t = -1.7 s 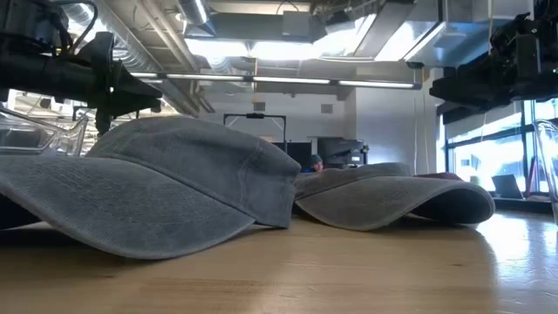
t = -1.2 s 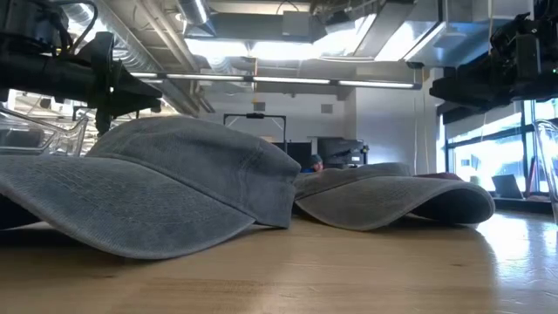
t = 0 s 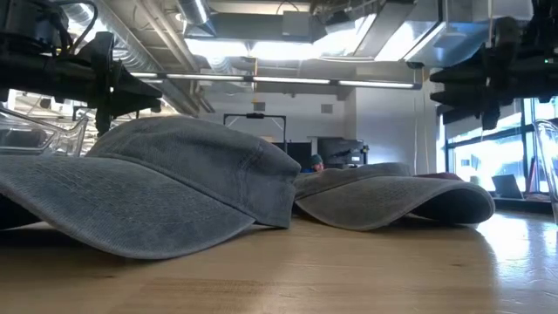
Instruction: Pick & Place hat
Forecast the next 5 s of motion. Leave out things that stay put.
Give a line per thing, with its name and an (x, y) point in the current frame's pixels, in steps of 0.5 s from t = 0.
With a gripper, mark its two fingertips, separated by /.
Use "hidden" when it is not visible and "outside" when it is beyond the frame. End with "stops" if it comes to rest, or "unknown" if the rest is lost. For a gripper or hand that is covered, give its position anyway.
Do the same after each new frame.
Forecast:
maroon baseball cap: (427, 187) (427, 187) (427, 187) (427, 187) (425, 187) (423, 187) (418, 171) (406, 131) (395, 92) (431, 50) (495, 16)
robot's right gripper: (431, 76)/(432, 93) (434, 19)/(444, 45) (409, 65)/(429, 75) (406, 156)/(425, 158) (411, 195)/(431, 193) (416, 210)/(433, 208) (422, 209)/(424, 208) (402, 163)/(404, 163) (396, 60)/(398, 61) outside outside

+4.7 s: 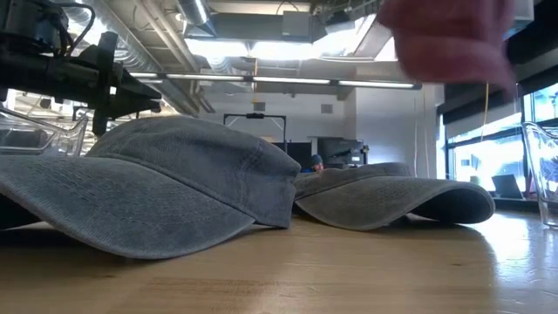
maroon baseball cap: (450, 33) (526, 4) (542, 39) (537, 84) (535, 99) (535, 105) stops
robot's left gripper: (161, 104)/(163, 98) (161, 105)/(163, 98) (161, 106)/(163, 99) (161, 106)/(163, 99) (161, 105)/(163, 99) (161, 103)/(163, 96) (169, 41)/(167, 32) (195, 109)/(199, 106) (185, 143)/(192, 140) (168, 152)/(182, 150) (164, 174)/(178, 168)
robot's right gripper: outside outside outside outside outside outside outside outside outside/(440, 12) outside/(429, 16) outside/(430, 17)

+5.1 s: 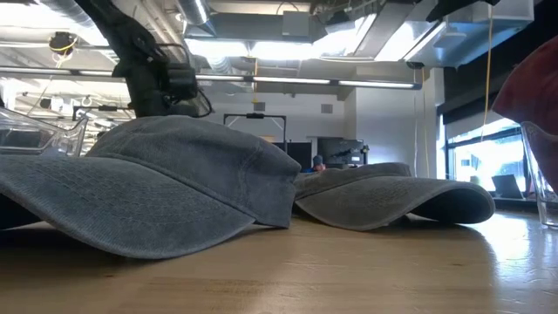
blue-gray baseball cap: hidden hidden (188, 85) (161, 28) (101, 38) (68, 61) (54, 92) (48, 107) (46, 112) (45, 114) (45, 116)
robot's left gripper: (166, 174)/(179, 167) (179, 152)/(179, 152) (184, 41)/(184, 41) outside outside outside (24, 32)/(24, 32) (24, 52)/(24, 51) (23, 54)/(25, 48) (45, 39)/(47, 25) outside
robot's right gripper: outside/(430, 17) outside/(430, 17) outside/(428, 16) (419, 3)/(429, 18) (416, 18)/(426, 33) (409, 11)/(419, 27) (400, 5)/(411, 22) (395, 3)/(405, 20) (395, 3)/(405, 20) (395, 3)/(405, 19) outside/(402, 17)

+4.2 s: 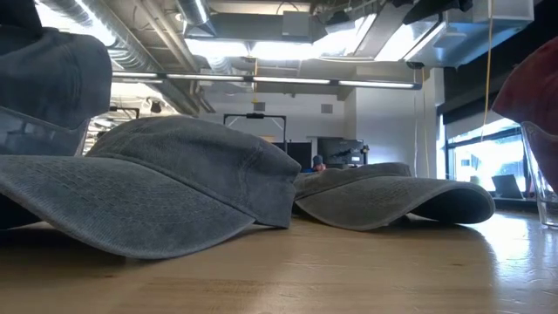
gray baseball cap: (146, 186) (146, 186) (146, 186) (146, 186) (146, 186) (146, 186) (170, 173) (242, 114) (280, 31) (281, 12) (288, 9)
robot's left gripper: (37, 46)/(39, 37) (61, 32)/(62, 17) outside (230, 24)/outside (227, 111)/(226, 82) (200, 153)/(191, 123) (197, 148)/(194, 140) (247, 65)/(247, 65) outside outside outside
robot's right gripper: (395, 3)/(405, 20) (395, 3)/(405, 19) outside/(395, 13) outside/(394, 16) (380, 9)/(388, 26) (381, 8)/(389, 26) outside/(393, 22) outside/(382, 6) outside/(358, 4) outside/(347, 6) outside

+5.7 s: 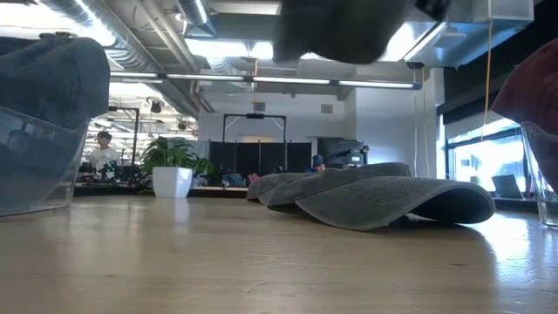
gray baseball cap: (340, 22) hidden hidden hidden hidden hidden hidden hidden hidden (177, 8) (51, 19)

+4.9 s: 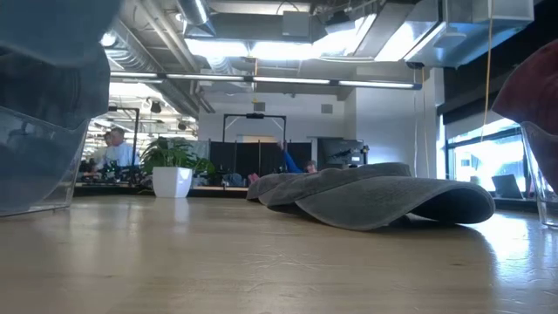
gray baseball cap: (54, 22) (39, 9) (39, 10) (36, 19) (28, 54) (28, 78) (33, 96) (34, 100) stops
robot's left gripper: outside outside outside outside outside outside outside outside outside (100, 7)/outside outside
robot's right gripper: outside outside outside outside outside outside outside outside outside outside (352, 75)/(360, 90)

